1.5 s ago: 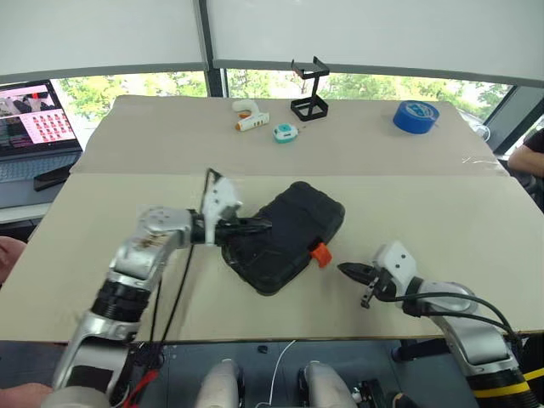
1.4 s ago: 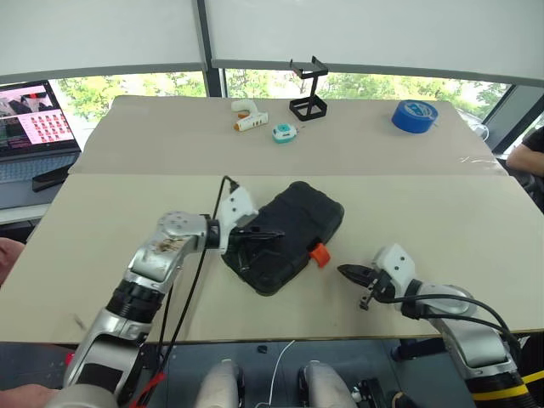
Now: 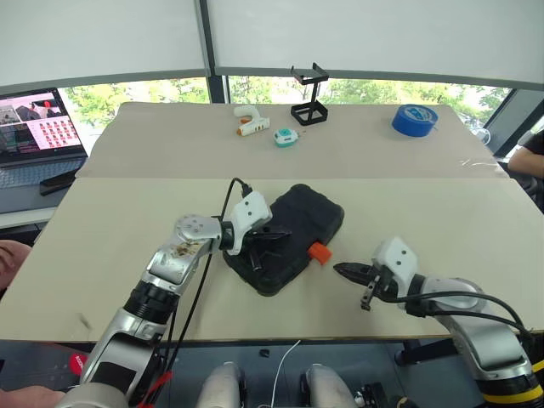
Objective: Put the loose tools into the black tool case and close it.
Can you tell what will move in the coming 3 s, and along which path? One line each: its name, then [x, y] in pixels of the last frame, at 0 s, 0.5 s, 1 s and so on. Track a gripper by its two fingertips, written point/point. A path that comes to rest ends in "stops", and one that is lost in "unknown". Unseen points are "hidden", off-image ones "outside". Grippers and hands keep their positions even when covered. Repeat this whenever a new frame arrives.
orange case latch: [320, 252] [319, 255] [314, 255] [309, 252] [304, 250] stops
left gripper: [292, 232]/[291, 235] [292, 233]/[291, 235] [290, 232]/[289, 235] [287, 231]/[286, 233] [283, 230]/[283, 233] [247, 232]/[254, 244] [196, 232]/[214, 259]
right gripper: [334, 266]/[333, 268] [328, 260]/[327, 262] [320, 257]/[320, 259] [313, 256]/[312, 258] [305, 258]/[305, 260] [323, 251]/[317, 263] [357, 241]/[343, 269]

